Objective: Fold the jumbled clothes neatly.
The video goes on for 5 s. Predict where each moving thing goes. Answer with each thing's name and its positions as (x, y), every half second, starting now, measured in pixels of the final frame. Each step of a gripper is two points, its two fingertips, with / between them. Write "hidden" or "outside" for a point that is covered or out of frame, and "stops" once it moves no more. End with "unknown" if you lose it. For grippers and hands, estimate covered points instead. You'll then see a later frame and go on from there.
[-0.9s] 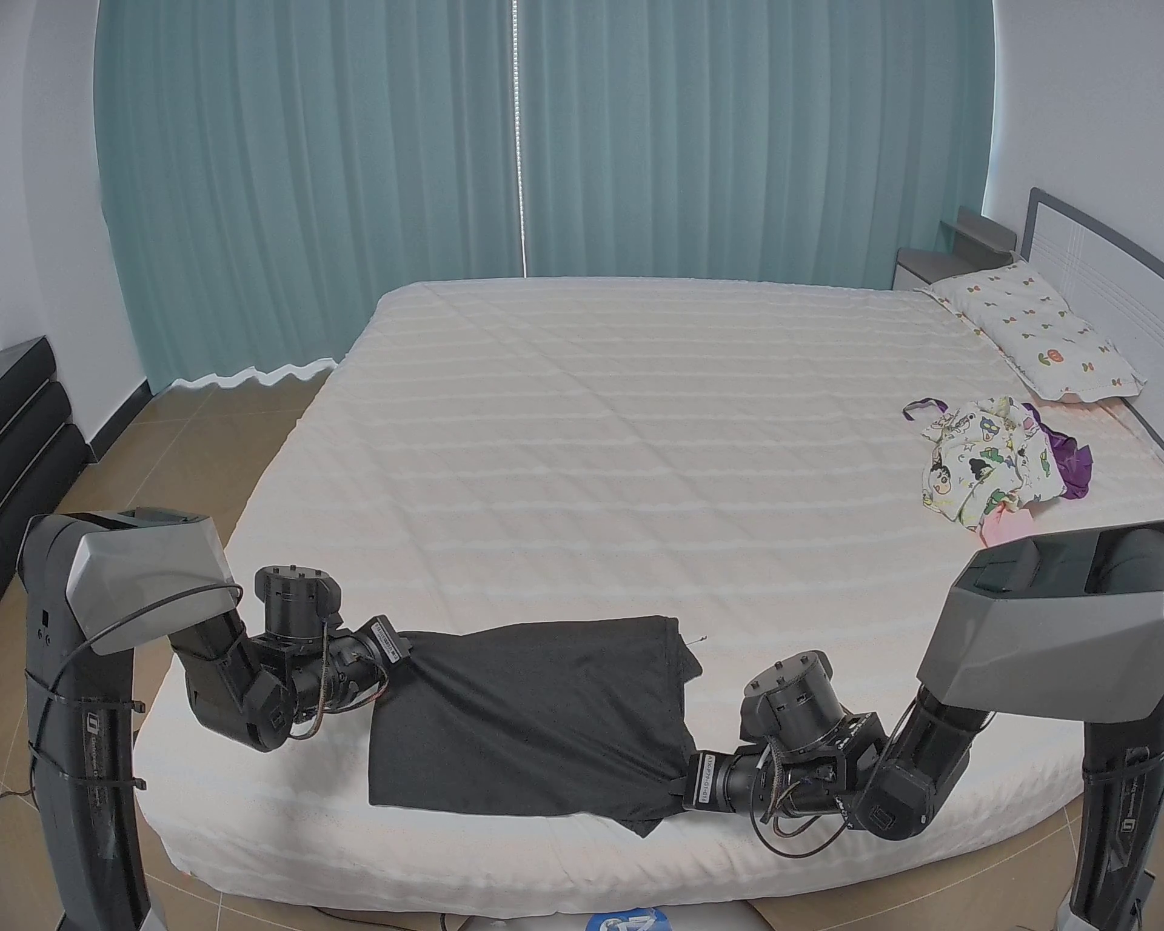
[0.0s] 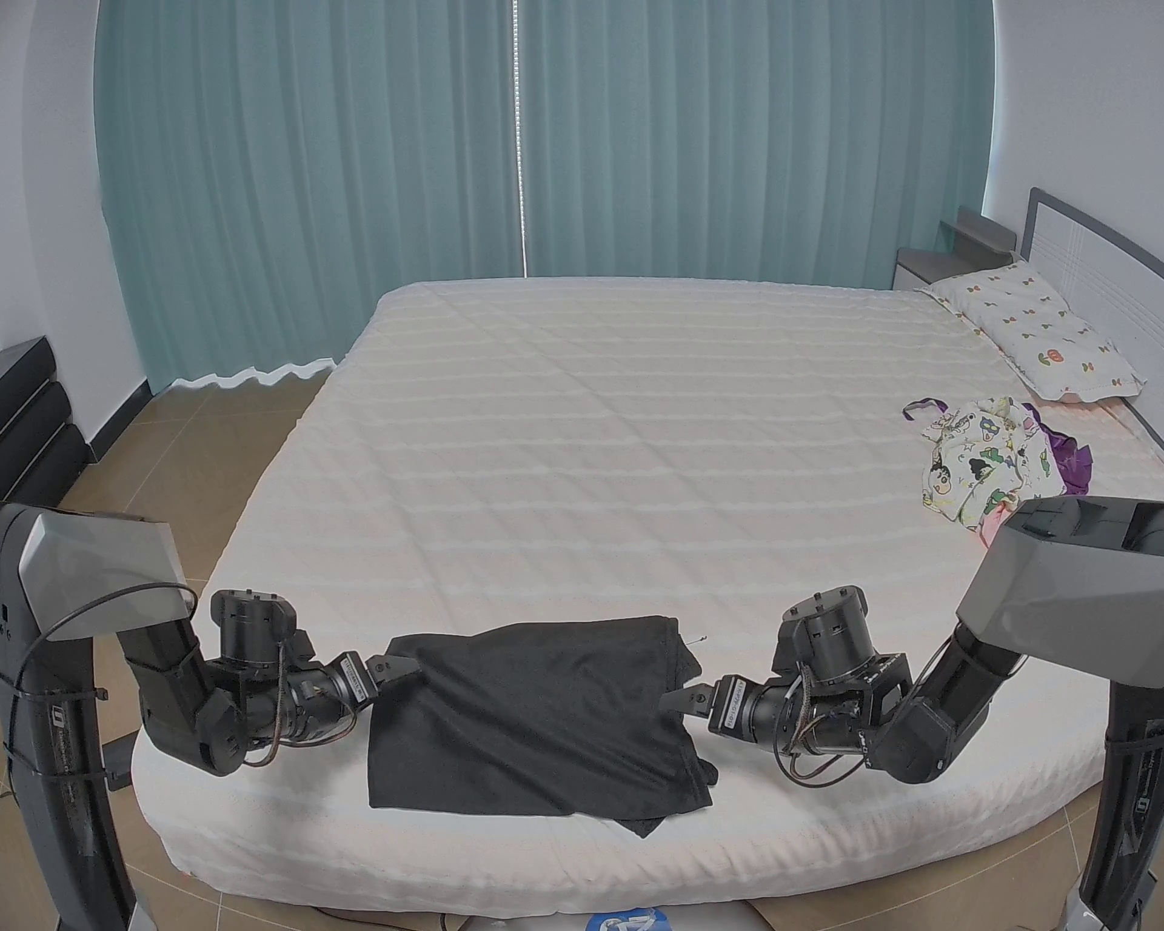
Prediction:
robot's left gripper: (359, 703)/(413, 667) (349, 733)/(410, 717) (357, 753)/(419, 740) (360, 761)/(423, 750) (352, 750)/(417, 743) (364, 766)/(429, 765) (369, 772)/(434, 772) (368, 774)/(433, 774) (352, 739)/(415, 735) (290, 644)/(354, 633) (196, 651)/(255, 642)
robot's right gripper: (666, 693)/(735, 721) (649, 653)/(715, 685) (644, 638)/(707, 672) (653, 637)/(684, 654) (666, 639)/(670, 641) (672, 621)/(675, 623) (683, 609)/(686, 611) (691, 598)/(694, 601) (697, 576)/(751, 620) (826, 533)/(876, 585) (985, 566)/(1024, 601)

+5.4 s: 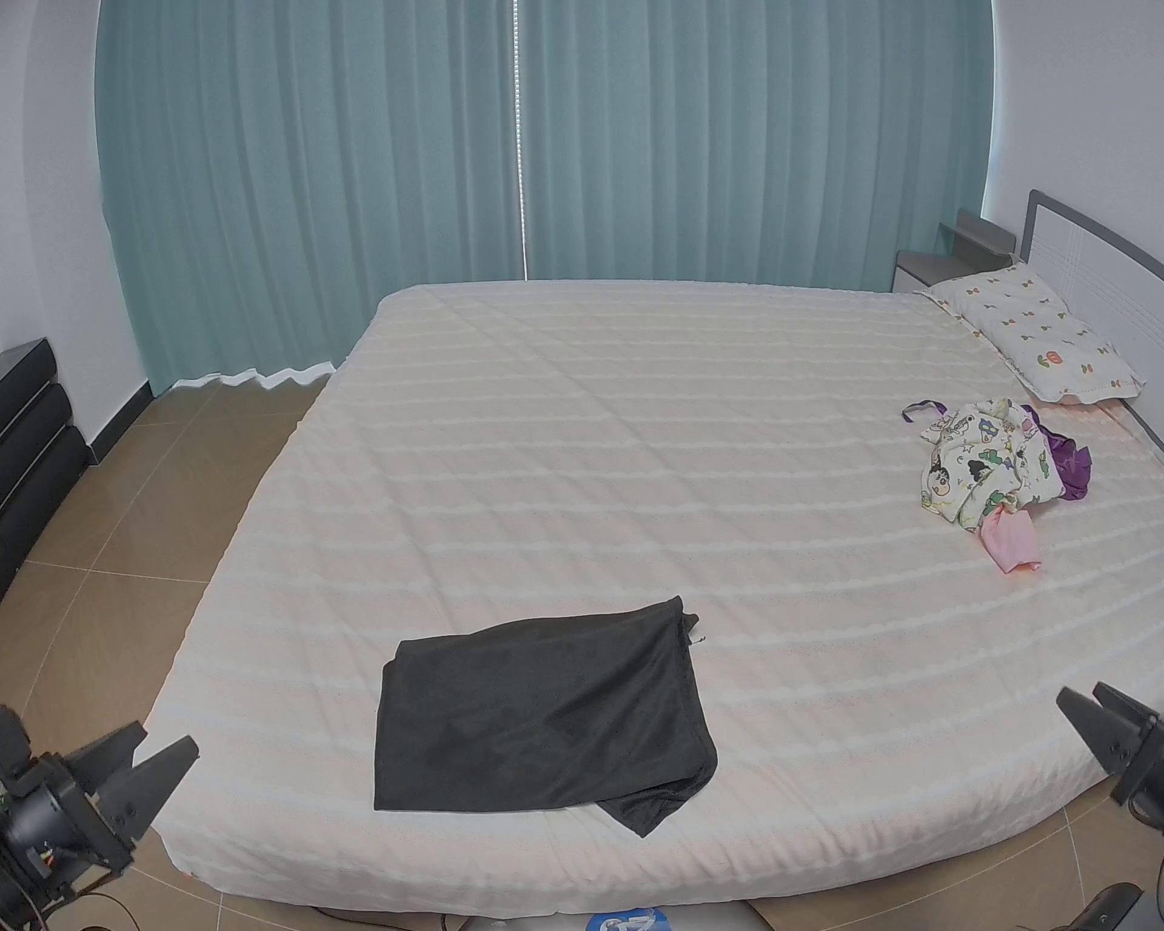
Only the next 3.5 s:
robot's left gripper: (137, 733)/(187, 751) (72, 778)/(145, 825) (50, 774)/(132, 815) stops
robot's right gripper: (1071, 699)/(1104, 692) (1098, 766)/(1148, 734) (1104, 775)/(1158, 733) (1101, 777)/(1163, 731) (1087, 793)/(1154, 736) stops

